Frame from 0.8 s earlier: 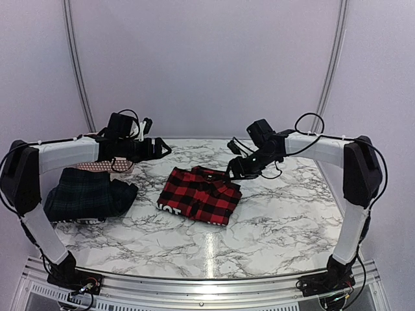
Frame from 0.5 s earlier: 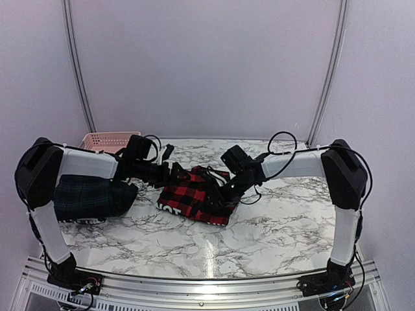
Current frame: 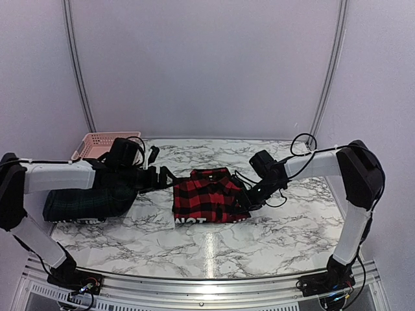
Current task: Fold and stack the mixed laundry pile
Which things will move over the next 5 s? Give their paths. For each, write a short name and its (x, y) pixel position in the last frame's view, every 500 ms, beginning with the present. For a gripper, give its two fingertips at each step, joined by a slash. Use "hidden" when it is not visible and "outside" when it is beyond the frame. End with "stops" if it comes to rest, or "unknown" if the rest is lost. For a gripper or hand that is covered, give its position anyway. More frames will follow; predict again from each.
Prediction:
red and black plaid shirt: (209, 198) (211, 198) (211, 198) (212, 196) (215, 193) (215, 192) (213, 192) (199, 190) (153, 184) (126, 173) (112, 177)
robot's left gripper: (161, 186)/(178, 182) (146, 190)/(164, 180) (145, 198)/(162, 185) (148, 203)/(164, 189) (165, 199)/(178, 183) (180, 198)/(189, 180) (188, 192)/(188, 192) (174, 181)/(174, 181) (136, 166)/(137, 166) (114, 153)/(115, 153) (83, 159)/(83, 159)
robot's right gripper: (231, 213)/(239, 211) (191, 202)/(198, 194) (181, 228)/(186, 219) (185, 218)/(185, 218) (184, 193)/(184, 193) (183, 196)/(183, 196) (182, 204)/(185, 199) (201, 181)/(221, 166) (216, 186)/(235, 174) (215, 189)/(234, 177) (215, 190)/(233, 178)

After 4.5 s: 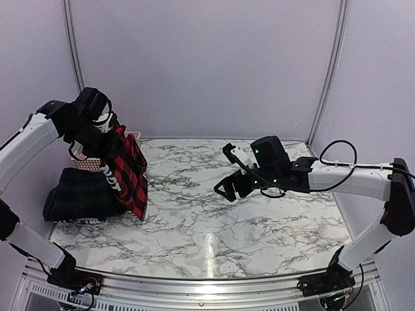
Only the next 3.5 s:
red and black plaid shirt: (127, 173) (113, 176) (98, 180) (83, 183) stops
robot's left gripper: (115, 154)/(116, 154) (85, 156)/(85, 156) (65, 170)/(65, 170) (46, 171)/(63, 175) (37, 138)/(61, 132) (53, 176)/(73, 166) (48, 170)/(67, 158) (93, 162)/(115, 153)
robot's right gripper: (215, 189)/(234, 177) (215, 190)/(233, 177) (212, 198)/(230, 185) (209, 196)/(227, 184) (222, 175)/(241, 166) (234, 165)/(253, 159) (237, 168)/(255, 163) (240, 167)/(258, 163)

